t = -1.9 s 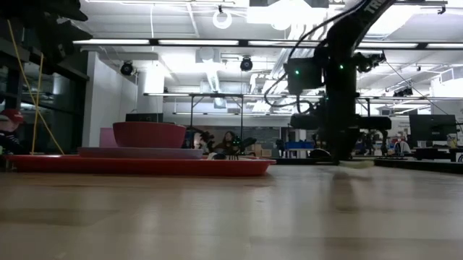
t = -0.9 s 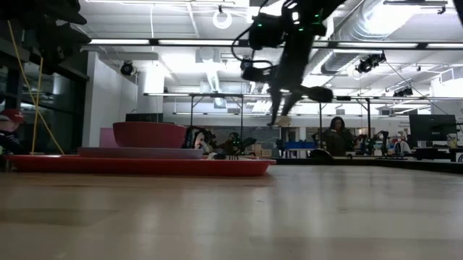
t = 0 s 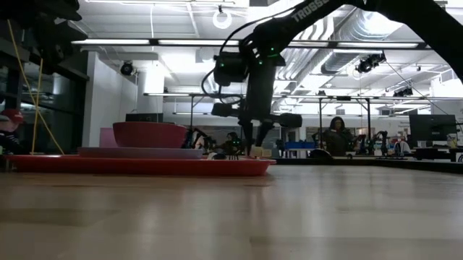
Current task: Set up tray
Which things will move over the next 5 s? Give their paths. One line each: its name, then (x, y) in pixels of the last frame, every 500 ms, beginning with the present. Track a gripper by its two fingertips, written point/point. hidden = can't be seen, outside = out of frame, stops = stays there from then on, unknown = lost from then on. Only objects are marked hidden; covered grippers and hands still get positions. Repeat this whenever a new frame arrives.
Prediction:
beige spoon: (254, 152) (251, 156) (248, 160) stops
robot's left gripper: (86, 40)/(79, 20) (85, 39)/(77, 18) (84, 39)/(76, 18) (84, 39)/(76, 18) (84, 39)/(75, 18) (84, 39)/(76, 18) (81, 37)/(73, 15) (80, 38)/(75, 15) (82, 4)/outside outside outside
robot's right gripper: (251, 157)/(253, 157) (246, 160)/(248, 160) (245, 167)/(248, 167) (242, 166)/(250, 168) (240, 165)/(249, 167) (238, 138)/(246, 141) (246, 63)/(252, 67) (264, 19)/(269, 23) (276, 19)/(281, 23) (283, 18)/(287, 21) (288, 25)/(293, 28)

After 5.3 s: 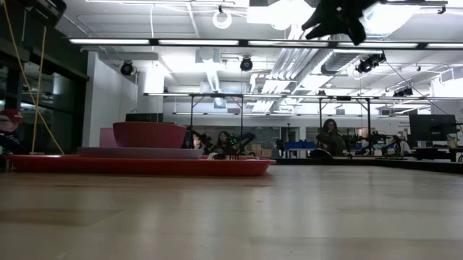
robot's left gripper: outside outside (69, 10)/outside (72, 22)/outside (65, 10)/outside (60, 1)/outside outside (79, 39)/(50, 23) (83, 41)/(55, 27) (84, 43)/(58, 28) (87, 45)/(62, 31)
robot's right gripper: (299, 30)/(303, 35) (323, 44)/(325, 51) (329, 59)/(331, 66) (332, 72)/(332, 80) (338, 57)/(336, 65) (347, 54)/(344, 63) (356, 62)/(354, 71) (358, 64)/(356, 71) stops

